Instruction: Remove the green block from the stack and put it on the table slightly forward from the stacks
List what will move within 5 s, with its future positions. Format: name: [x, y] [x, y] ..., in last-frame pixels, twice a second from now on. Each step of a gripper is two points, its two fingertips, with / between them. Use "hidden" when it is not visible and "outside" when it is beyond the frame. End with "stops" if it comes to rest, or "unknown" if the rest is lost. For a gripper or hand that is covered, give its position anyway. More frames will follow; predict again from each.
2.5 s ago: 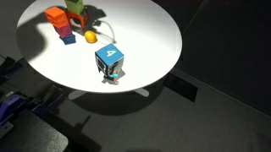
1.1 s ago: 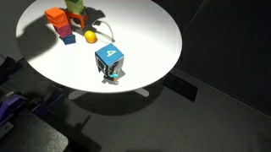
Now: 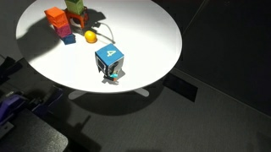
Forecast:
green block: hidden hidden hidden hidden [91, 0] [98, 5] [105, 15] [108, 24] [110, 32] [113, 36] [115, 39]
gripper: outside outside outside outside outside [104, 7]/[94, 2] [111, 17]/[102, 13] [115, 27]/[107, 23] [115, 35]/[107, 30] [118, 38]/[110, 34] [120, 40]/[112, 36]

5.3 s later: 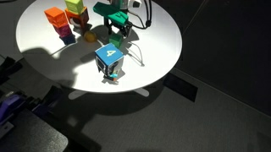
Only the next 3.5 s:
gripper: [122, 40]/[111, 34] [121, 39]/[108, 32] [121, 32]/[107, 25] [119, 22]/[103, 15] [114, 16]/[97, 9] [103, 16]/[85, 9] [91, 13]/[71, 7] [87, 10]/[68, 4]

